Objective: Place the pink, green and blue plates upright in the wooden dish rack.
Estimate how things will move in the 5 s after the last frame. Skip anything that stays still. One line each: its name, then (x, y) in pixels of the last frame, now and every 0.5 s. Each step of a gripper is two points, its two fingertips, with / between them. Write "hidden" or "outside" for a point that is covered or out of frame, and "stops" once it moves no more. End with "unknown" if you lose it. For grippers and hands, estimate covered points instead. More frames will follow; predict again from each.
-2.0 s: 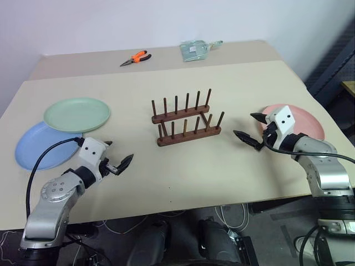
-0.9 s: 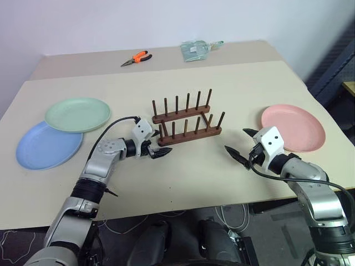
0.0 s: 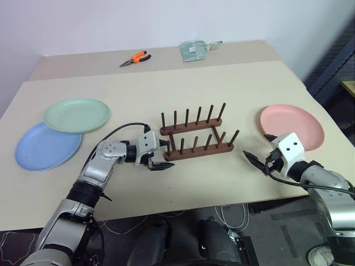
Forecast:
wooden dish rack: (198, 136) (200, 136) (198, 120) (197, 117) stops
pink plate: (293, 127) (295, 130) (295, 130) (295, 130) (295, 119) (284, 77) (230, 67) (225, 75) (226, 94) (228, 94) (229, 95)
left gripper: (170, 143)/(175, 165) (171, 166)/(174, 173) (173, 143)/(177, 147) (169, 144)/(172, 147) (182, 149)/(185, 153) (175, 148)/(179, 152) (171, 147)/(175, 151) (168, 146)/(172, 151) (165, 145)/(172, 152) (53, 128)/(75, 129) (30, 123)/(49, 124)
right gripper: (263, 135)/(242, 150) (231, 156)/(229, 158) (224, 137)/(222, 139) (256, 144)/(253, 146) (274, 127)/(271, 132) (269, 86)/(264, 91) (231, 67)/(227, 68) (229, 70)/(225, 71) (245, 69)/(230, 71) (197, 80)/(188, 105) (177, 91)/(168, 124)

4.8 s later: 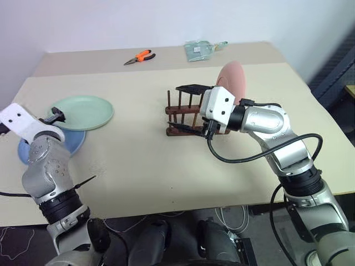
pink plate: (230, 95) (228, 94) (226, 94) (224, 94) (224, 93) (223, 93) (223, 93) (223, 93) (225, 94) (226, 94) (221, 93)
green plate: (80, 114) (82, 113) (130, 79) (168, 54) (180, 60) (193, 66) (199, 81) (197, 95) (199, 95) (200, 95) (195, 95)
blue plate: (52, 140) (48, 141) (47, 143) (45, 145) (45, 145) (45, 145) (45, 145) (45, 145) (47, 144) (52, 138) (104, 86)
left gripper: (12, 123)/(41, 122) (55, 123)/(60, 126) (104, 86)/(108, 87) (142, 60)/(146, 59) (142, 85)/(151, 89) (142, 111)/(155, 119) (144, 127)/(159, 137) (139, 126)/(159, 137) (52, 150)/(74, 151) (29, 157)/(40, 158) (77, 100)/(80, 101)
right gripper: (175, 88)/(167, 122) (179, 94)/(169, 127) (175, 85)/(167, 115) (171, 81)/(168, 98) (181, 81)/(178, 91) (191, 81)/(188, 85) (196, 86)/(192, 87) (206, 71)/(188, 84) (173, 81)/(161, 111) (154, 94)/(148, 129) (155, 91)/(150, 125)

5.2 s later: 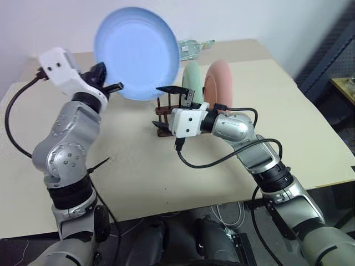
pink plate: (219, 93) (219, 93) (231, 94) (235, 94) (232, 94) (232, 94) (233, 94) stops
green plate: (192, 95) (192, 95) (206, 99) (209, 99) (205, 99) (205, 99) (206, 99) (206, 99) (204, 97) (201, 95) (198, 95)
blue plate: (137, 54) (151, 60) (152, 63) (164, 32) (161, 68) (164, 86) (165, 97) (165, 97) (167, 97) stops
left gripper: (100, 63)/(104, 62) (114, 69)/(118, 68) (90, 44)/(97, 42) (74, 112)/(93, 113) (123, 140)/(136, 145) (126, 143)/(140, 148) (129, 143)/(143, 149) (153, 141)/(164, 151) (157, 144)/(168, 154) (161, 147)/(171, 157) (163, 147)/(173, 158)
right gripper: (155, 88)/(152, 121) (157, 93)/(157, 109) (151, 100)/(153, 104) (165, 62)/(154, 64) (163, 73)/(156, 74) (165, 79)/(159, 79) (184, 48)/(160, 63) (226, 108)/(225, 111) (220, 107)/(219, 110) (214, 106)/(212, 110) (230, 79)/(228, 82)

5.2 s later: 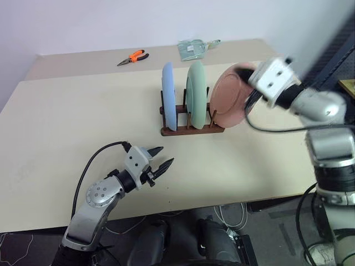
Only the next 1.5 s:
pink plate: (235, 95) (231, 94) (226, 93) (222, 93)
left gripper: (164, 147)/(174, 158) (164, 147)/(174, 158) (161, 147)/(171, 157) (156, 145)/(166, 156)
right gripper: (236, 68)/(234, 70) (255, 61)/(253, 64) (249, 78)/(248, 81) (253, 82)/(251, 85)

